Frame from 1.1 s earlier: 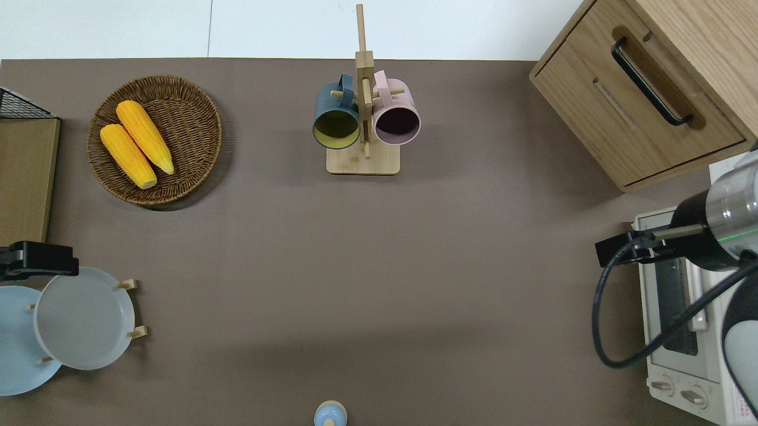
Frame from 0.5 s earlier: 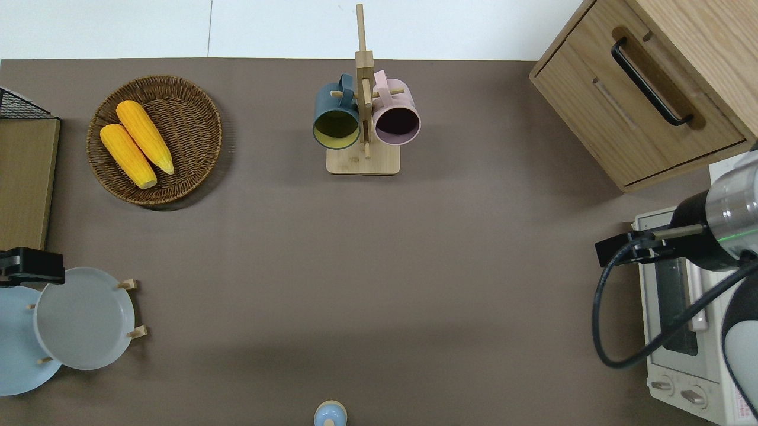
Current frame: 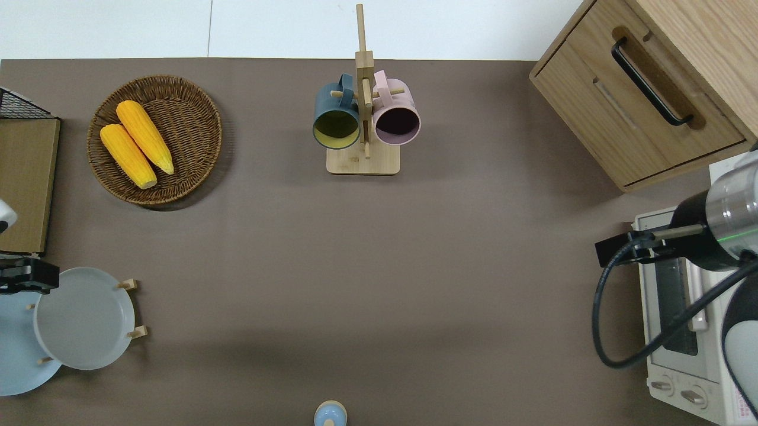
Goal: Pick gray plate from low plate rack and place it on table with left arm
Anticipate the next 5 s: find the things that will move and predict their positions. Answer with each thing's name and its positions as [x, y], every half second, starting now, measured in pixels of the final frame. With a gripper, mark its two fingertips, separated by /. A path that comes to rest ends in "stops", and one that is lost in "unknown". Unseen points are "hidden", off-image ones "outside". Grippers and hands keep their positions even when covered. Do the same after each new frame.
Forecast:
gray plate: [84, 318] [84, 318] [84, 318] [84, 318] [66, 309] [76, 308] [167, 306] [215, 311] [221, 313] [226, 314] [230, 315]
left gripper: [58, 275]/[51, 289] [64, 283]/[53, 296] [76, 305]/[64, 315] [71, 305]/[63, 311] [51, 295]/[44, 302] [54, 293]/[48, 300] [129, 297]/[126, 304] [182, 303]/[180, 309] [161, 287]/[159, 294] [140, 271]/[138, 280] [128, 262]/[126, 271]

